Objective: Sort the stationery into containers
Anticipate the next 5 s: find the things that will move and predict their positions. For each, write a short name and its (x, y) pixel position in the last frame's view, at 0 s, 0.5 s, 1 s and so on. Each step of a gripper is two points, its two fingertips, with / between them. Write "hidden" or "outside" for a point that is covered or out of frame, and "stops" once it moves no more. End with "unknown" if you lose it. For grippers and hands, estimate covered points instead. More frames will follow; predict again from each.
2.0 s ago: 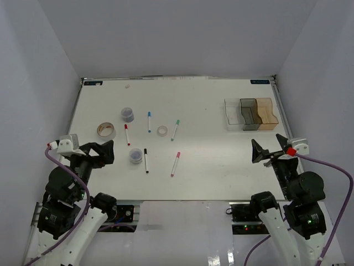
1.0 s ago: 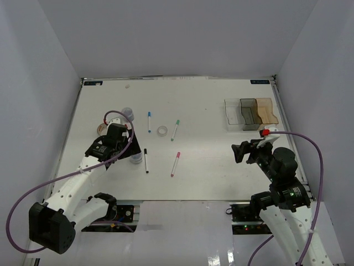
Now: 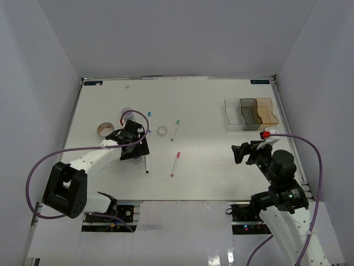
small clear jar of clips: (136, 156) (137, 155) hidden (202, 139) (202, 139) (202, 139) (202, 139) (202, 139) (202, 139) hidden (266, 104)
left gripper: (148, 154)/(124, 160) (146, 153)/(128, 157) (187, 131)/(170, 131) (209, 141)/(192, 137) (205, 133)/(187, 131) (151, 124)/(131, 128) (137, 142)/(118, 146) stops
right gripper: (232, 146)/(252, 141) (232, 146)/(252, 141) (233, 146)/(253, 141) (233, 145)/(252, 142) (229, 140)/(244, 144) (212, 145)/(225, 145) (197, 144)/(210, 141) (197, 144)/(210, 142) (202, 138)/(213, 136) (233, 107)/(245, 109) (258, 101)/(271, 106)

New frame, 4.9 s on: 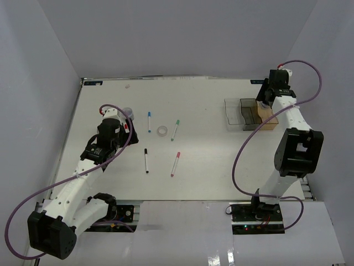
small clear jar of clips: (265, 103) (267, 108) (265, 110) stops
small clear jar of clips: (127, 115) (127, 115) (127, 115) (127, 115) (127, 115) (127, 115) (128, 115) (134, 115) (181, 128) (208, 141) (209, 144)
left gripper: (138, 142)/(118, 146) (139, 142)/(119, 147) (139, 142)/(119, 147) (139, 143)/(119, 147) (140, 140)/(121, 145) (141, 119)/(121, 125) (139, 110)/(121, 116) (143, 112)/(127, 116) (188, 130)/(173, 128) (215, 146)/(201, 141) (211, 139)/(195, 134)
right gripper: (257, 100)/(270, 105) (258, 104)/(273, 109) (256, 103)/(274, 111) (257, 98)/(274, 106) (258, 101)/(272, 108) (245, 118)/(259, 130) (236, 126)/(250, 141) (234, 127)/(249, 142) stops

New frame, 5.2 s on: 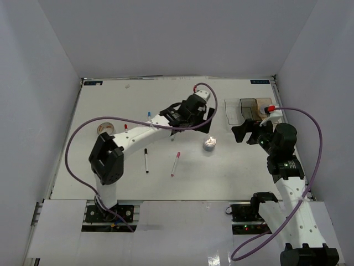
small clear jar of clips: (209, 144) (209, 144) (209, 144) (209, 144) (209, 144) hidden (270, 115) (269, 118) (269, 118) (268, 119) hidden
left gripper: (208, 133)/(190, 127) (157, 138)/(137, 139) (136, 144)/(116, 147) (137, 144)/(116, 147) (137, 144)/(116, 147) (136, 145)/(116, 147) (136, 145)/(116, 147) (136, 145)/(116, 147) (136, 145)/(116, 147) (137, 145)/(117, 148) (133, 141)/(115, 147)
right gripper: (232, 129)/(248, 143) (213, 143)/(228, 145) (204, 150)/(217, 147) (200, 151)/(215, 147) (210, 142)/(222, 141) (250, 110)/(264, 114) (261, 112)/(274, 117) (260, 113)/(275, 119) (258, 113)/(276, 120) (251, 103)/(266, 109) (236, 128)/(249, 134)

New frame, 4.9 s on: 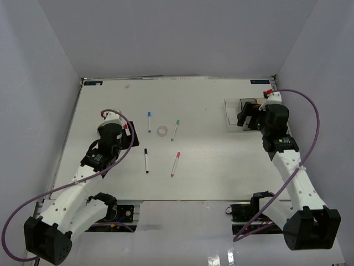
large tape roll: (106, 131) hidden (107, 131) (107, 131) (111, 123) (147, 118) (161, 123) (161, 124) (162, 124) (195, 113) hidden
left gripper: (138, 145)/(119, 149) (121, 132)/(105, 142) (111, 127)/(97, 140) (108, 130)/(97, 140) (109, 124)/(104, 129) (141, 119)/(139, 123) (155, 122)/(152, 126) (156, 124)/(154, 128) (157, 124)/(154, 128) (159, 124)/(152, 132) (157, 122)/(151, 132)
right gripper: (238, 125)/(252, 129) (229, 136)/(243, 148) (225, 136)/(240, 149) (225, 136)/(240, 150) (223, 136)/(239, 149) (199, 137)/(215, 148) (173, 133)/(188, 141) (162, 127)/(175, 134) (164, 124)/(173, 129) (194, 112)/(198, 118) (238, 105)/(247, 106)

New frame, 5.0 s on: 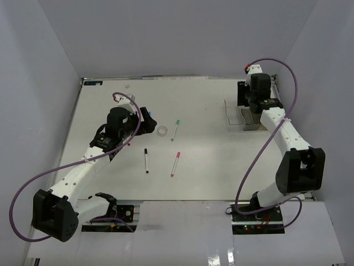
small clear tape roll: (162, 131) (162, 131) (162, 131) (162, 131) (162, 131) (162, 131) (162, 131) (163, 132) (168, 126) (163, 126) (161, 125)
left gripper: (157, 122)/(151, 132) (156, 124)/(151, 133) (156, 124)/(151, 133) (156, 124)/(151, 133) (160, 128)/(149, 134) (162, 125)/(146, 127) (165, 129)/(151, 130) (163, 131)/(156, 131) (166, 129)/(162, 129) (161, 127)/(158, 130) (160, 125)/(157, 129)
right gripper: (238, 105)/(247, 106) (243, 107)/(252, 108) (245, 109)/(255, 110) (242, 113)/(256, 112) (244, 122)/(257, 126) (239, 128)/(254, 144) (236, 132)/(250, 150) (233, 134)/(248, 152) (201, 138)/(216, 150) (169, 130)/(182, 140) (161, 126)/(172, 134)

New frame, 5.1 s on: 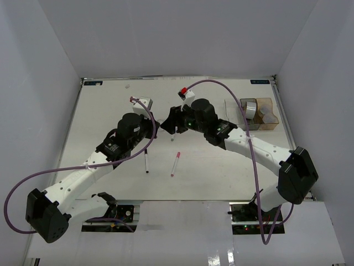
small clear tape roll: (161, 125) (165, 124) hidden (253, 123) (254, 119) hidden hidden (252, 124) stops
pink-capped marker: (175, 164) (175, 164) (175, 164) (175, 164) (175, 164) (175, 164) (175, 164) (175, 164) (176, 164) (180, 164) (206, 146)
left gripper: (160, 124)/(157, 129) (164, 124)/(160, 137) (165, 125)/(161, 138) (164, 126)/(161, 139) (164, 127)/(161, 139) (160, 125)/(159, 137) (157, 123)/(156, 135) (142, 128)/(125, 132) stops
right gripper: (160, 126)/(171, 134) (165, 124)/(169, 128) (230, 123)/(234, 125) (251, 121)/(255, 124) (251, 116)/(256, 120) (233, 118)/(240, 121) (215, 119)/(224, 122) (181, 151)/(190, 151) (172, 164)/(181, 164) (178, 166)/(183, 166) (203, 148)/(208, 149)

